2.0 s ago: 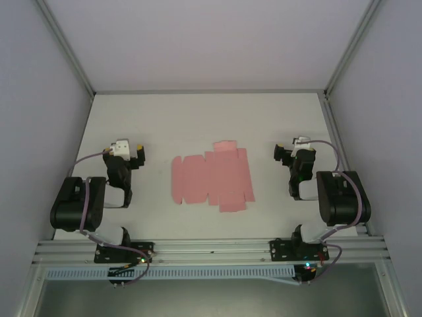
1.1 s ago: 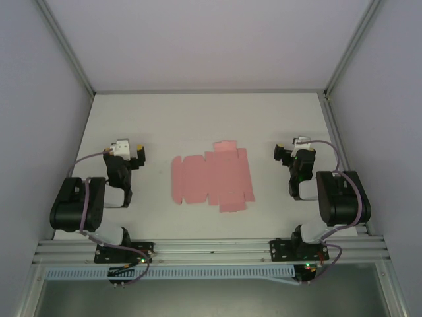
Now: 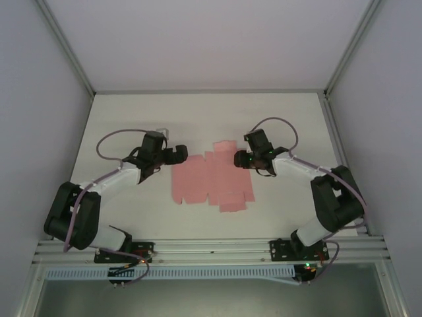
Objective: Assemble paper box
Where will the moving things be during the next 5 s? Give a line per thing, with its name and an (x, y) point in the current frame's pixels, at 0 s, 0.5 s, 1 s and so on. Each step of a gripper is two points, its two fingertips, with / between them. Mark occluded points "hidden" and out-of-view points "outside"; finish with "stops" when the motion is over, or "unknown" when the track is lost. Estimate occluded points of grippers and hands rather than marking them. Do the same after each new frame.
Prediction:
pink paper box: (214, 177) (215, 176) (215, 176) (215, 176) (216, 176) (218, 176) (219, 156) (221, 136) (225, 132) (224, 131) (226, 146)
robot's left gripper: (164, 151)/(184, 148) (167, 172)/(186, 168) (176, 174)/(191, 171) (172, 176)/(187, 172) (183, 174)/(190, 172) (184, 171)/(188, 170) (187, 155)/(187, 155) (189, 136)/(189, 136) (186, 135)/(186, 135) (179, 130)/(187, 135) (144, 145)/(168, 142)
robot's right gripper: (237, 158)/(246, 158) (241, 168)/(246, 169) (241, 168)/(246, 169) (241, 168)/(246, 169) (240, 167)/(245, 168) (240, 168)/(245, 169) (247, 154)/(260, 157) (255, 144)/(266, 144) (255, 141)/(258, 139) (259, 141)/(259, 141) (249, 155)/(249, 155)

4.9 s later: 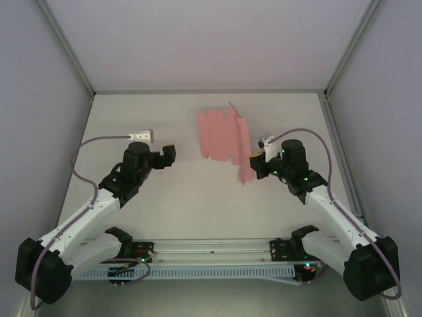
pink paper box: (228, 141) (222, 162) (219, 162) (218, 162) (217, 165) (213, 165) (212, 163) (212, 158) stops
robot's left gripper: (147, 146)/(170, 144) (153, 130)/(177, 128) (160, 132)/(183, 130) (180, 123)/(200, 125) (191, 128)/(210, 134) (193, 129)/(212, 133) (177, 132)/(198, 134) (144, 147)/(165, 143) (165, 141)/(181, 138) (178, 139)/(192, 139) (184, 141)/(201, 144)
robot's right gripper: (249, 156)/(249, 156) (251, 145)/(251, 145) (239, 139)/(239, 138) (238, 138)/(238, 138) (235, 140)/(235, 140) (236, 143)/(236, 143) (238, 142)/(238, 142) (240, 140)/(240, 140) (239, 140)/(239, 140) stops

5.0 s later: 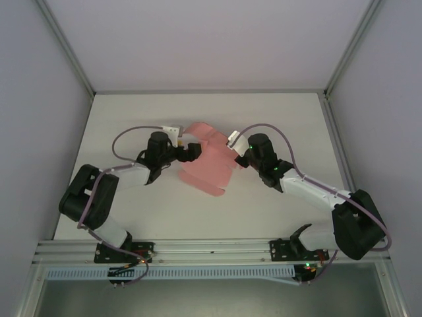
pink paper box: (212, 158) (212, 158) (216, 161) (219, 164) (221, 167) (221, 167) (223, 168) (222, 167) (222, 167) (221, 167) (218, 167)
robot's left gripper: (184, 141)/(201, 144) (177, 146)/(196, 147) (158, 146)/(179, 144) (145, 147)/(167, 141) (153, 135)/(171, 129) (170, 137)/(187, 135) (183, 146)/(198, 149) (194, 148)/(205, 154) (196, 151)/(208, 157) (199, 150)/(209, 155) (204, 147)/(206, 148)
robot's right gripper: (237, 142)/(237, 142) (238, 141)/(238, 141) (233, 138)/(233, 138) (229, 141)/(229, 141) (230, 144)/(230, 144) (230, 143)/(230, 143) (229, 143)/(229, 143) (230, 142)/(230, 142) (228, 146)/(228, 146) stops

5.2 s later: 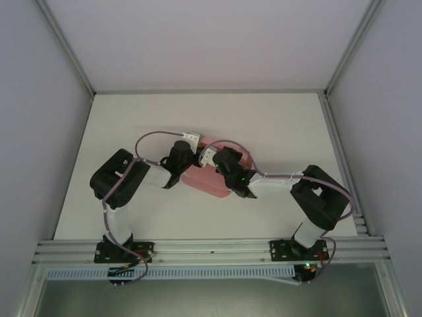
pink paper box: (216, 166) (215, 166) (216, 166) (214, 165) (212, 164) (212, 163) (212, 163) (214, 160) (214, 159) (211, 160) (207, 163)
robot's left gripper: (204, 145)/(204, 145) (197, 145)/(203, 147) (204, 144)/(204, 144) (202, 148)/(202, 148) (197, 144)/(197, 144) (196, 144)/(196, 144) (197, 143)/(197, 143) (198, 143)/(198, 143) (199, 142)/(199, 142) (197, 139)/(197, 139) (195, 143)/(195, 143)
robot's right gripper: (225, 148)/(225, 148) (224, 149)/(224, 149) (223, 148)/(223, 148) (226, 151)/(228, 148) (232, 137)/(257, 123) (247, 137)/(272, 131) (237, 146)/(259, 139) (230, 138)/(251, 134) (232, 140)/(253, 135) (242, 152)/(253, 146) (242, 156)/(242, 156)

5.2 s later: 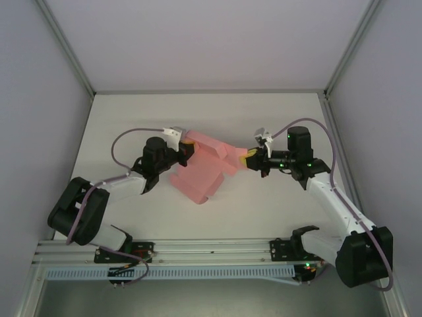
pink paper box: (206, 164) (205, 152) (208, 154) (207, 154) (207, 155) (206, 155) stops
robot's left gripper: (196, 142)/(196, 142) (192, 132)/(192, 132) (196, 134)/(196, 134) (198, 135)/(198, 135) (196, 136)/(196, 136) (191, 136)/(191, 136) stops
robot's right gripper: (240, 157)/(240, 157) (242, 161)/(257, 146) (239, 147)/(259, 135) (235, 140)/(257, 130) (226, 143)/(248, 134) (240, 146)/(264, 137) (261, 138)/(285, 136) (241, 145)/(256, 139) (227, 150)/(238, 141) (221, 148)/(232, 141) (222, 151)/(232, 143)

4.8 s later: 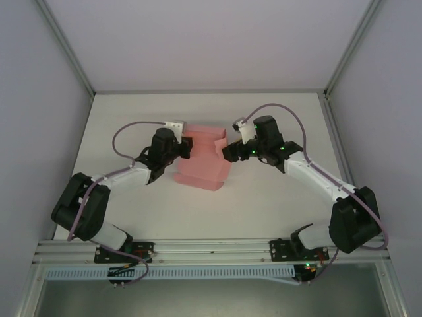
pink paper box: (204, 157) (204, 158) (211, 153) (215, 150) (215, 150) (212, 151) (203, 155) (192, 165) (196, 161) (202, 165) (201, 166)
robot's left gripper: (193, 137)/(193, 137) (193, 138)/(193, 138) (194, 140)/(194, 140) (195, 137)/(195, 137) (193, 140)/(193, 140) (194, 141)/(194, 141) (193, 135)/(193, 135) (199, 140)/(199, 140) (213, 151)/(212, 155) (223, 138)/(219, 159) (187, 105)/(209, 121)
robot's right gripper: (223, 149)/(234, 141) (222, 147)/(230, 141) (226, 136)/(230, 135) (236, 129)/(236, 129) (235, 128)/(236, 128) (230, 132)/(243, 130) (230, 132)/(252, 127) (261, 145)/(283, 148) (263, 151)/(285, 155) (263, 155)/(285, 157) (240, 154)/(259, 151)

